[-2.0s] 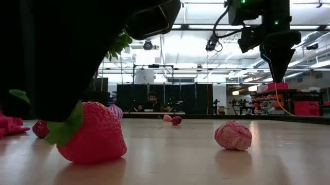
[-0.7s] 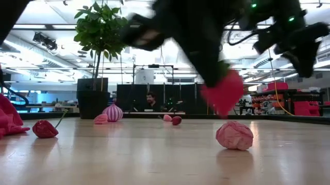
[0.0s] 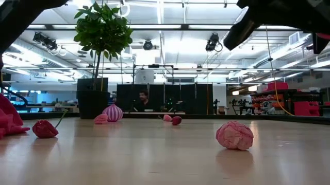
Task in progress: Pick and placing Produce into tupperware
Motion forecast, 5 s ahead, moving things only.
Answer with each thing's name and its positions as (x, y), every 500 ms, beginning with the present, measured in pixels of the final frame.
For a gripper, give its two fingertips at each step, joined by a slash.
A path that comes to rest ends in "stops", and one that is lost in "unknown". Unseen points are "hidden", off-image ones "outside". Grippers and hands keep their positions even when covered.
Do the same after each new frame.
robot's left gripper: outside outside outside outside outside (255, 58)/(265, 48) (159, 62)/(167, 57) (129, 56)/(136, 51) (115, 85)/(127, 80) (107, 106)/(121, 105) (110, 107)/(125, 106)
robot's right gripper: (321, 51)/(318, 54) (311, 48)/(310, 51) (310, 48)/(309, 51) (310, 47)/(309, 51) (309, 47)/(308, 51) (302, 44)/(301, 48) (290, 27)/(285, 38) (293, 38)/(289, 48) (284, 41)/(282, 49) stops

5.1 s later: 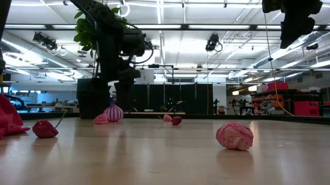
purple striped onion: (113, 114) (123, 112) (133, 111) (188, 48) hidden hidden hidden hidden hidden hidden hidden
robot's left gripper: (109, 109)/(125, 108) (108, 120)/(124, 121) (124, 120)/(137, 118) (192, 74)/(204, 59) outside outside outside outside outside (319, 68)/outside (194, 108)/(205, 103)
robot's right gripper: (283, 41)/(282, 49) (282, 40)/(282, 49) (282, 40)/(282, 49) (282, 40)/(282, 49) (290, 52)/(288, 54) (293, 51)/(290, 54) (292, 51)/(289, 54) (292, 51)/(289, 53) (292, 51)/(289, 53) (292, 51)/(289, 53) (288, 48)/(286, 52)

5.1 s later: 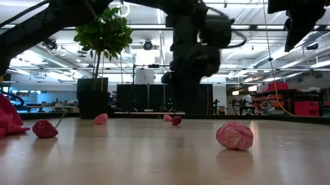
dark red cherry with stem: (176, 121) (176, 121) (176, 121) (176, 121) (189, 109) (255, 53) hidden hidden hidden hidden hidden
robot's left gripper: (182, 108)/(191, 105) (168, 110)/(173, 111) (152, 123)/(154, 126) (155, 125)/(157, 127) (170, 118)/(171, 118) (235, 69)/(235, 69) outside outside outside outside (227, 18)/(234, 5)
robot's right gripper: (288, 48)/(286, 52) (288, 48)/(286, 52) (288, 48)/(286, 52) (286, 47)/(285, 52) (284, 46)/(283, 51) (283, 46)/(281, 51) (271, 46)/(272, 49) (271, 46)/(272, 49) (272, 46)/(273, 49) (272, 46)/(273, 49) (274, 46)/(275, 50)

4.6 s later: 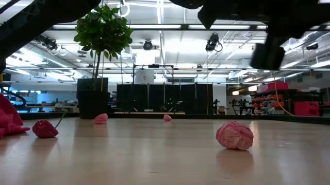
small pink produce piece: (168, 118) (168, 118) (168, 118) (168, 118) (168, 118) (168, 118) (169, 118) (186, 108) (233, 61) hidden hidden
robot's left gripper: outside (191, 33)/(195, 26) (158, 21)/(160, 18) outside outside outside outside outside outside outside outside
robot's right gripper: (272, 46)/(273, 49) (274, 46)/(275, 50) (252, 15)/(250, 28) (191, 70)/(194, 74) (168, 99)/(175, 103) (161, 112)/(168, 114) (164, 125)/(172, 125) (179, 119)/(180, 119) (225, 67)/(226, 69) outside outside

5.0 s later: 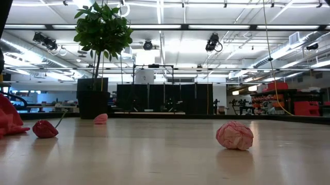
ridged pink produce piece: (101, 119) (101, 119) (101, 119) (101, 119) (101, 119) (101, 119) (101, 119) (101, 119) (101, 119) (106, 109) (126, 71)
robot's left gripper: outside outside outside outside outside (89, 61)/(92, 59) (95, 82)/(105, 74) (99, 100)/(110, 95) (99, 121)/(110, 118) (98, 123)/(108, 121) (101, 123)/(105, 122)
robot's right gripper: outside outside (304, 23)/(300, 44) (293, 6)/(281, 37) (283, 10)/(275, 39) (270, 10)/(268, 39) (266, 11)/(266, 39) (256, 13)/(257, 39) (255, 12)/(256, 38) (247, 14)/(250, 39) (241, 16)/(245, 39)

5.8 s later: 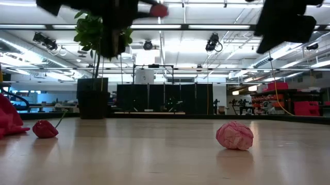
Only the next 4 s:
robot's left gripper: (164, 18)/(165, 12) outside outside outside outside outside outside outside (291, 96)/(311, 79)
robot's right gripper: (254, 32)/(257, 50) (316, 67)/(319, 74) (328, 76)/outside outside outside outside outside outside outside

